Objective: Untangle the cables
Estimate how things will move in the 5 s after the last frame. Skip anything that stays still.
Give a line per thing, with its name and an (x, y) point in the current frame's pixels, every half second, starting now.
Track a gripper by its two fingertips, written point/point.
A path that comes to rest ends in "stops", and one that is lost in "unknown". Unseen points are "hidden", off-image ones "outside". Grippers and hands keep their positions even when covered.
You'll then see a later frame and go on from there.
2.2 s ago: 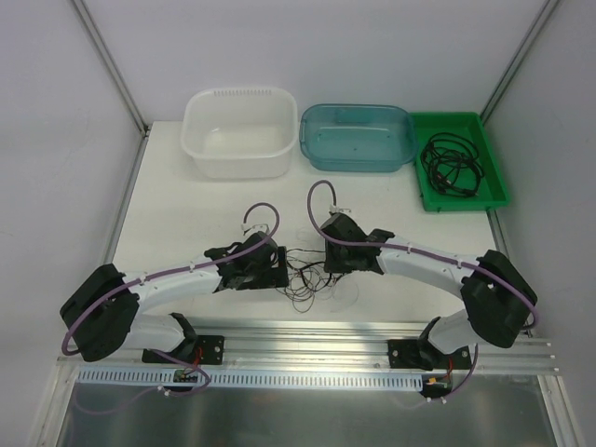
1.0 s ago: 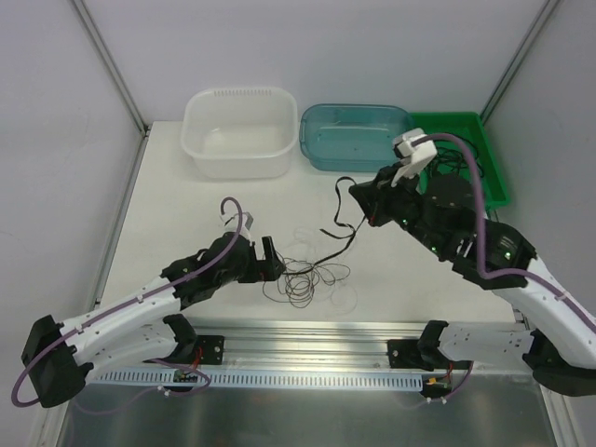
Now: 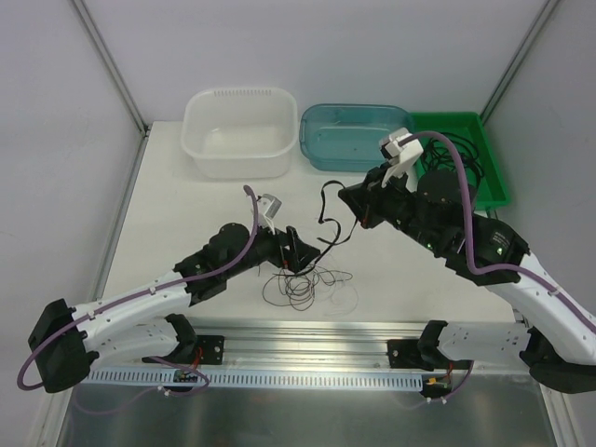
flat black cable: (331, 227) (331, 225) (330, 224) (331, 223) (332, 223) (340, 218) (374, 188) (382, 189) (369, 217) (358, 235) (352, 242)
robot's left gripper: (296, 238)/(319, 250) (317, 246)/(339, 257) (317, 259)/(340, 271) (312, 265)/(334, 276) (322, 260)/(340, 271) (330, 268)/(330, 268) (305, 296)/(306, 297) (270, 300)/(270, 300) (260, 278)/(279, 281) (235, 229)/(265, 231) (211, 233)/(242, 237)
robot's right gripper: (341, 190)/(341, 190) (338, 187)/(338, 187) (336, 186)/(336, 186) (336, 187)/(336, 187) (335, 188)/(335, 188) (340, 183)/(340, 183) (416, 135)/(416, 135) (434, 130)/(434, 130) (389, 223)/(389, 223) (357, 240)/(364, 239) (346, 244)/(361, 241)

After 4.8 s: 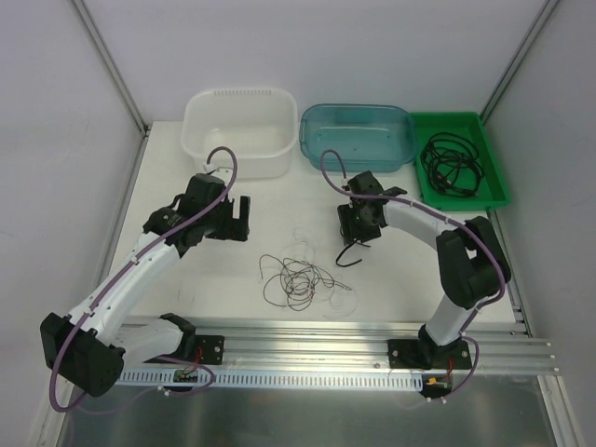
flat black cable: (352, 242) (353, 242) (363, 241) (403, 203) (444, 155) (444, 149) stops
thin brown wire: (301, 286) (301, 286) (301, 286) (301, 286) (301, 286) (301, 286) (301, 286) (301, 286) (301, 286) (302, 282) (328, 241)
robot's left gripper: (217, 226)/(248, 230) (209, 231)/(239, 235) (206, 231)/(236, 234) (202, 230)/(233, 234) (201, 231)/(232, 234) (204, 236)/(234, 240) (203, 235)/(234, 239) (206, 234)/(237, 238) stops
robot's right gripper: (346, 243)/(361, 240) (348, 243)/(361, 239) (359, 244)/(359, 244) (402, 188)/(402, 188) (457, 135)/(457, 135) (458, 149)/(460, 149) (455, 140)/(480, 139) (386, 171)/(414, 168) (328, 282)/(344, 268) (325, 278)/(326, 278) (339, 177)/(339, 177)

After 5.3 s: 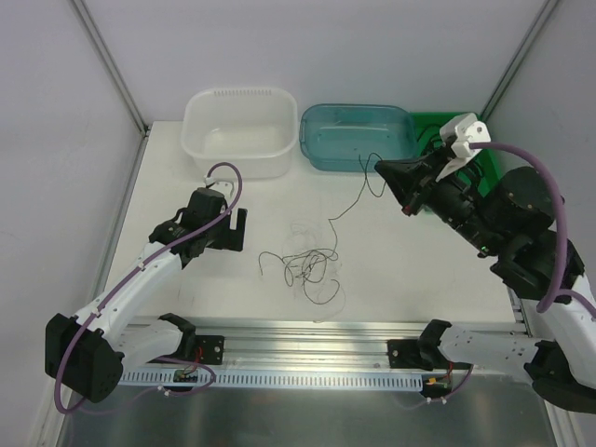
thin brown wire: (343, 219) (346, 191) (352, 188) (353, 191) (357, 193) (342, 213) (300, 212) (274, 166) (252, 108) (230, 107) (233, 123)
robot's left gripper: (210, 233)/(241, 239) (242, 229)/(268, 241) (308, 243)/(327, 269) (341, 229)/(360, 252) (352, 232)/(352, 233) (335, 179)/(336, 180) (291, 162)/(292, 162) (255, 105)/(256, 105) outside (217, 42)/(219, 41) (215, 106)/(241, 104)
robot's right gripper: (376, 162)/(376, 162) (380, 131)/(380, 131) (369, 140)/(369, 140) (366, 146)/(366, 146) (381, 163)/(381, 163) (390, 218)/(392, 218) (360, 245)/(384, 235) (367, 266)/(395, 253) (362, 277)/(391, 263) (358, 284)/(387, 270) (357, 284)/(386, 270)

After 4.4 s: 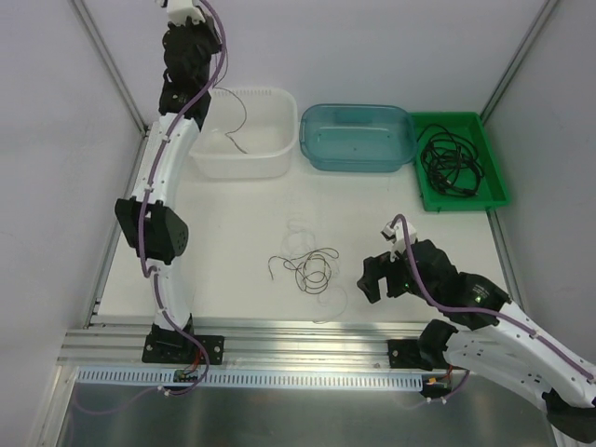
thin brown wire: (229, 104) (232, 119) (235, 135) stops
thin brown wire: (308, 269) (308, 269) (308, 269) (308, 269) (308, 269) (308, 269) (305, 267) (301, 266) (296, 268) stops
thin white wire: (300, 241) (300, 241) (300, 241) (300, 241) (300, 241) (300, 241) (299, 238) (293, 233) (282, 226) stops
thin white wire: (327, 292) (327, 292) (327, 292) (327, 292) (327, 292) (327, 292) (327, 292) (324, 291) (319, 289) stops
faint white wire: (315, 273) (315, 273) (315, 273) (315, 273) (315, 273) (315, 273) (312, 272) (307, 273) (297, 278) (289, 286) (289, 286)
robot's left gripper: (210, 17)/(212, 17) (219, 100)/(241, 98) (238, 159)/(271, 160) (264, 269)/(294, 271) (281, 237)/(312, 239) (293, 231)/(320, 230) (306, 234)/(307, 234) (296, 200)/(296, 200) (270, 201)/(271, 201) (276, 209)/(277, 209) (280, 213)/(281, 213)
robot's right gripper: (359, 283)/(388, 268) (357, 284)/(386, 270) (352, 283)/(380, 272) (335, 290)/(362, 283) (332, 289)/(357, 283) (336, 281)/(361, 275) (337, 280)/(362, 274) (321, 279)/(342, 275) (315, 271)/(329, 267) (305, 240)/(317, 228) (292, 238)/(304, 223)

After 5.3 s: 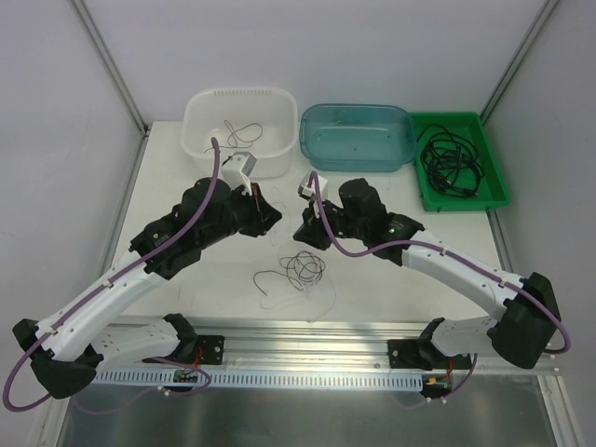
thin white wire: (287, 223) (326, 203) (336, 172) (370, 135) (359, 124) (353, 130) (360, 139) stops
faint white wire: (289, 286) (296, 269) stops
robot's left gripper: (280, 213)/(281, 214) (258, 222)/(287, 225) (260, 238)/(290, 243) (231, 227)/(261, 224) (225, 244)/(255, 246) (224, 247)/(254, 249) (227, 248)/(256, 250) (222, 247)/(252, 248) (200, 244)/(231, 239) stops
robot's right gripper: (294, 236)/(294, 235) (336, 194)/(336, 194) (382, 142)/(382, 142) (405, 93)/(405, 93) (419, 43)/(419, 43) (377, 109)/(382, 109) (352, 134)/(376, 131) (296, 247)/(310, 233) (291, 271)/(299, 261) (296, 267)/(302, 260) (303, 262)/(305, 260)

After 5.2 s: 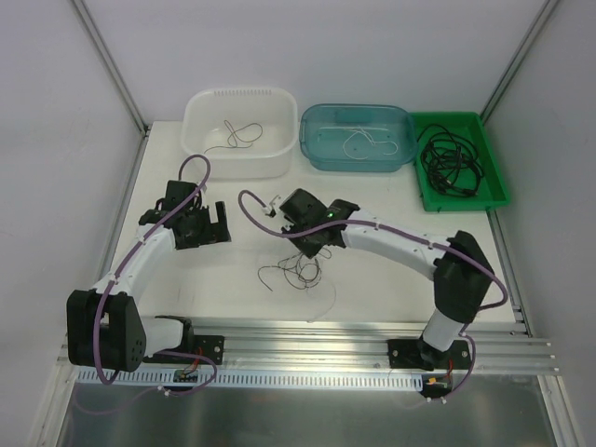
thin white wire: (316, 280) (314, 180) (337, 173) (342, 149) (346, 103) (348, 102) (354, 144) stops
faint white wire: (298, 267) (324, 235) (343, 245) (340, 239) stops
robot's left gripper: (199, 244)/(230, 238) (201, 244)/(231, 238) (202, 244)/(233, 238) (204, 244)/(234, 238) (206, 244)/(236, 239) (207, 244)/(237, 239) stops
robot's right gripper: (305, 249)/(305, 249) (329, 169)/(329, 169) (356, 180)/(356, 180) (361, 141)/(361, 141) (370, 82)/(370, 82) (367, 85)/(367, 85) (361, 125)/(376, 124) (355, 148)/(382, 148) (331, 225)/(359, 224) (330, 236)/(359, 240) (332, 239)/(358, 245)

